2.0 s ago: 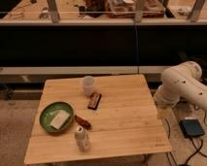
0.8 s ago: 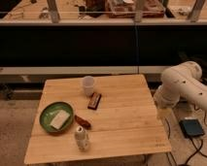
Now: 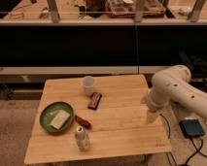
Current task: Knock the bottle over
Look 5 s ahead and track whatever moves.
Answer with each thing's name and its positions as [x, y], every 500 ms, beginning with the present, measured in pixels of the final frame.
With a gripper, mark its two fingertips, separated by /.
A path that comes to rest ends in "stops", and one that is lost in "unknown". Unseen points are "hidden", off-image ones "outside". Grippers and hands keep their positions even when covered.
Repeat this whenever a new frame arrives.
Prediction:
small white bottle: [82, 139] [82, 139] [82, 139] [82, 139] [82, 139] [82, 139] [82, 139] [80, 139] [78, 138] [76, 138] [75, 138]
robot's right gripper: [148, 121]/[141, 101] [134, 124]/[129, 111] [128, 132]/[123, 119] [121, 130]/[120, 128] [114, 137]/[113, 134] [105, 141]/[104, 139] [96, 139]/[95, 137] [91, 135]/[90, 133] [87, 132]/[86, 130] [78, 125]/[77, 123] [77, 127]/[75, 119]

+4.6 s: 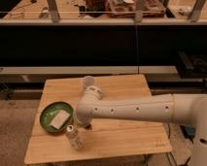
robot's right gripper: [76, 124]/[75, 122] [78, 126]/[75, 119] [74, 123]/[72, 116] [72, 120]/[70, 113] [73, 119]/[71, 112] [72, 117]/[70, 110] [72, 117]/[70, 110] [72, 116]/[70, 109] [72, 114]/[70, 110] [64, 116]/[63, 115] [61, 119]/[60, 118]

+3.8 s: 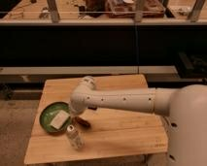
robot's right gripper: [72, 116]/[70, 109] [68, 115]/[67, 113] [62, 118]/[61, 117] [61, 120]/[60, 119] [61, 127]/[54, 124] [66, 124]/[57, 119] [67, 123]/[61, 119] [69, 122]/[63, 118] [70, 121]/[63, 117] [65, 121]/[64, 120] [63, 125]/[61, 125]

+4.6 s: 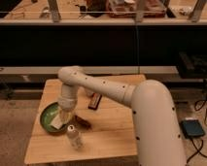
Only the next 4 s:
robot's right gripper: [64, 122]/[63, 121] [63, 126]/[61, 125] [61, 131]/[59, 131] [63, 132]/[56, 132] [66, 132]/[58, 132] [69, 130]/[62, 129] [78, 129]/[70, 128] [81, 128]/[74, 127] [87, 127]/[80, 126]

